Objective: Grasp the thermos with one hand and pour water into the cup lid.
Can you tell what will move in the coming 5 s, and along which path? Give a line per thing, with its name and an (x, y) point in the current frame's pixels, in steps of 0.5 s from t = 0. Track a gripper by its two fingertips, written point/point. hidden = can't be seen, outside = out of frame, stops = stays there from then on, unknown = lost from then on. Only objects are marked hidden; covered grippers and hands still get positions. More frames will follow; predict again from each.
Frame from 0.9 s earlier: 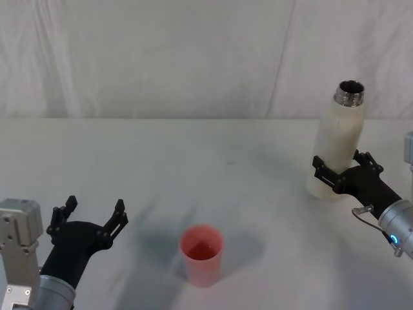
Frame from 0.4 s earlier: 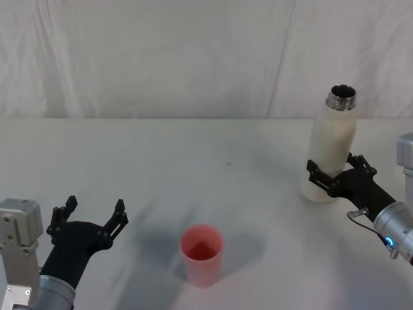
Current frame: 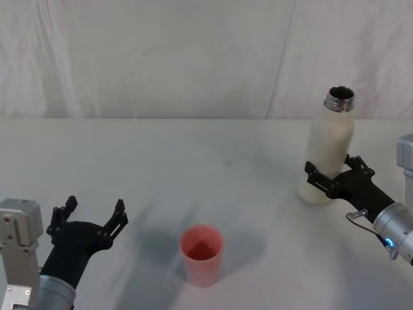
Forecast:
white thermos bottle: (328, 149) (325, 150) (323, 152) (322, 153) (322, 154) (323, 154) (322, 155) (322, 155) (325, 156) stops
robot's right gripper: (303, 161)/(333, 152) (300, 163)/(331, 153) (299, 165)/(329, 155) (298, 166)/(328, 157) (298, 166)/(328, 156) (297, 166)/(329, 156) (297, 167)/(329, 156) (300, 171)/(331, 159) (310, 174)/(343, 163) (318, 180)/(350, 167) (331, 178)/(366, 166)

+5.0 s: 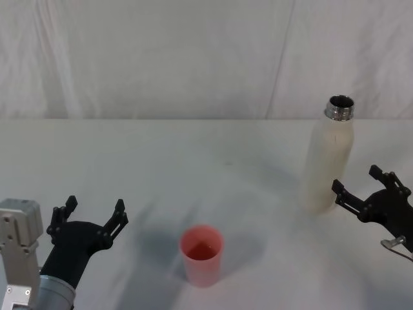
robot's right gripper: (331, 178)/(366, 166) (332, 180)/(370, 168) (312, 193)/(348, 178) (302, 190)/(337, 176) (304, 186)/(340, 173) stops

